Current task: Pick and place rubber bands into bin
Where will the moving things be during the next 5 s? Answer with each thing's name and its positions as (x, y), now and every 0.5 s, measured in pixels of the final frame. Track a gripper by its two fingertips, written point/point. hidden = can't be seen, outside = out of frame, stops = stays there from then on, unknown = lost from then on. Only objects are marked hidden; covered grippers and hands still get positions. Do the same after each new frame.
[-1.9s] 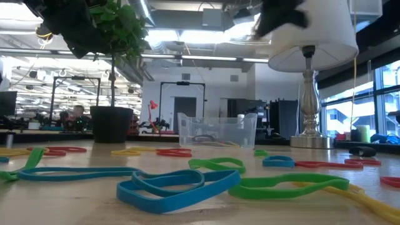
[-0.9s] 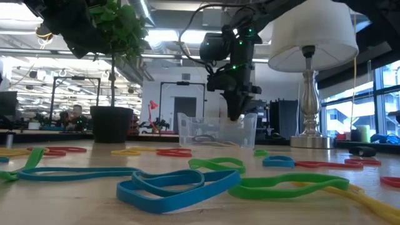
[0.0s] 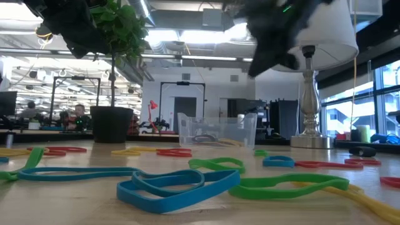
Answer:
blue rubber band: (3, 159) (3, 159) (3, 159) (3, 159) (3, 159) (3, 159) (3, 159) (3, 159) hidden hidden (221, 52)
robot's left gripper: (109, 52)/(109, 52) (115, 44)/(115, 44) (87, 49)/(87, 49) (0, 53)/outside outside outside outside outside outside (96, 24)/(96, 24) (213, 45)/(213, 45)
robot's right gripper: (251, 76)/(251, 76) (335, 88)/(335, 89) (372, 95)/(372, 96) outside outside outside outside outside outside outside (381, 80)/(381, 80)

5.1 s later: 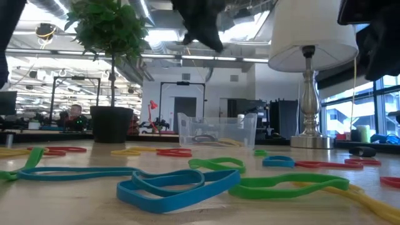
blue rubber band: (221, 52) (209, 117) (204, 134) (205, 139) stops
red rubber band: (328, 164) (328, 164) (328, 164) (328, 164) (328, 164) (328, 164) (328, 164) (328, 164) (349, 159) (288, 64) (232, 89)
red rubber band: (362, 162) (362, 162) (362, 162) (362, 162) (362, 162) (362, 162) (362, 162) (362, 162) (369, 157) (296, 68) (233, 83)
robot's left gripper: (221, 53)/(221, 53) (210, 116)/(210, 116) (205, 119)/(204, 120) (203, 66)/(204, 66) (179, 80)/(179, 80) (146, 98)/(146, 98) (123, 81)/(123, 81) (126, 79)/(126, 79) (127, 81)/(127, 81) (132, 80)/(132, 80) (129, 67)/(129, 67)
robot's right gripper: (371, 81)/(370, 81) (324, 87)/(324, 87) (308, 90)/(309, 90) (309, 90)/(309, 90) (310, 89)/(310, 90) (316, 78)/(316, 78) (334, 117)/(330, 118) (361, 173)/(350, 171) (370, 150)/(370, 150) (285, 59)/(285, 59) (223, 80)/(223, 80)

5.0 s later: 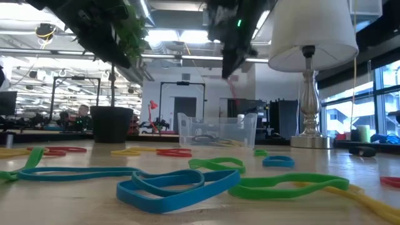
red rubber band: (232, 89) (231, 126) (229, 141) stops
red rubber band: (233, 83) (233, 124) (232, 142) stops
yellow rubber band: (15, 152) (15, 152) (15, 152) (15, 152) (15, 152) (15, 152) (15, 152) (4, 135) (83, 126) (162, 117) (224, 113)
robot's left gripper: (129, 67)/(129, 67) (123, 60)/(123, 60) (121, 58)/(121, 58) (112, 56)/(112, 56) (69, 82)/(69, 81) (18, 121)/(20, 123) outside (1, 92)/(1, 91) (124, 48)/(124, 48) (213, 66)/(213, 66) (215, 113)/(215, 113)
robot's right gripper: (223, 80)/(223, 80) (234, 109)/(236, 108) (246, 97)/(248, 97) (295, 68)/(295, 68) (352, 101)/(352, 102) (361, 101)/(360, 102) (360, 97)/(359, 98) (358, 95)/(357, 96) (349, 91)/(348, 92) (333, 86)/(333, 87) (317, 87)/(318, 88)

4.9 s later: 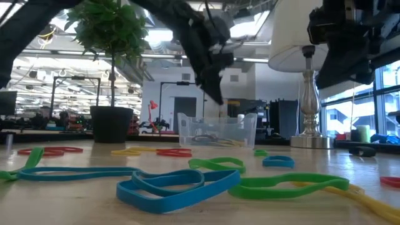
yellow rubber band: (225, 109) (218, 128) (214, 139) stops
black rubber band: (362, 151) (362, 151) (362, 151) (362, 151) (362, 151) (320, 119) (227, 71) (235, 105) (239, 126) (240, 139) (241, 141)
robot's left gripper: (221, 105)/(222, 105) (208, 106)/(209, 106) (207, 65)/(207, 65) (186, 83)/(186, 83) (151, 77)/(151, 77) (102, 85)/(102, 85) (99, 99)/(99, 99) (107, 97)/(107, 97) (110, 94)/(110, 94) (120, 73)/(120, 73) (97, 71)/(97, 71)
robot's right gripper: (319, 87)/(319, 88) (311, 88)/(311, 89) (311, 89)/(311, 90) (334, 114)/(336, 114) (359, 153)/(372, 154) (316, 123)/(317, 123) (229, 76)/(229, 76) (244, 120)/(247, 119) (238, 111)/(245, 111) (273, 91)/(277, 92) (342, 94)/(342, 96)

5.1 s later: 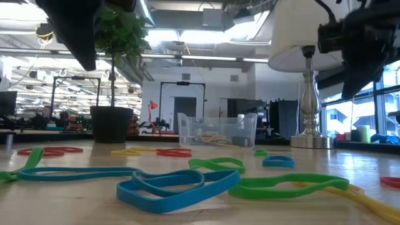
green rubber band: (21, 166) (21, 166) (19, 166) (12, 167) (6, 167) (53, 137) (100, 106) (164, 72) (214, 94) (216, 127) (218, 138)
robot's left gripper: (91, 70)/(91, 70) (58, 88)/(59, 87) (42, 151)/(44, 151) (26, 150)/(43, 151) outside/(18, 157) outside (33, 141)/(33, 141) (167, 65)/(168, 64) (217, 83)/(217, 83) (214, 117)/(215, 117) (212, 103)/(215, 102)
robot's right gripper: (346, 100)/(346, 101) (352, 115)/(352, 115) (349, 113)/(349, 114) (340, 107)/(340, 108) (334, 102)/(334, 104) (334, 102)/(334, 104) (334, 102)/(334, 104) (322, 99)/(322, 100) (309, 91)/(309, 92) stops

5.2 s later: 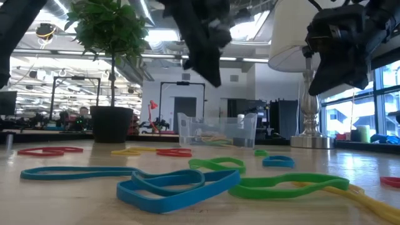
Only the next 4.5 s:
small blue rubber band: (278, 161) (278, 161) (278, 161) (278, 161) (276, 161) (268, 115) (255, 100) (239, 112) (237, 135) (238, 140)
robot's left gripper: (218, 86)/(219, 86) (196, 80)/(196, 80) (148, 99)/(148, 99) (99, 90)/(99, 90) (101, 86)/(101, 86) (110, 85)/(110, 85) (137, 86)/(137, 85) (150, 92)/(150, 92) (150, 92)/(150, 92) (142, 95)/(142, 95)
robot's right gripper: (310, 95)/(311, 96) (308, 94)/(309, 95) (297, 92)/(297, 92) (281, 138)/(285, 139) (279, 164)/(287, 164) (273, 117)/(273, 117) (245, 79)/(245, 79) (236, 106)/(237, 106) (237, 111)/(239, 111) (238, 100)/(239, 101)

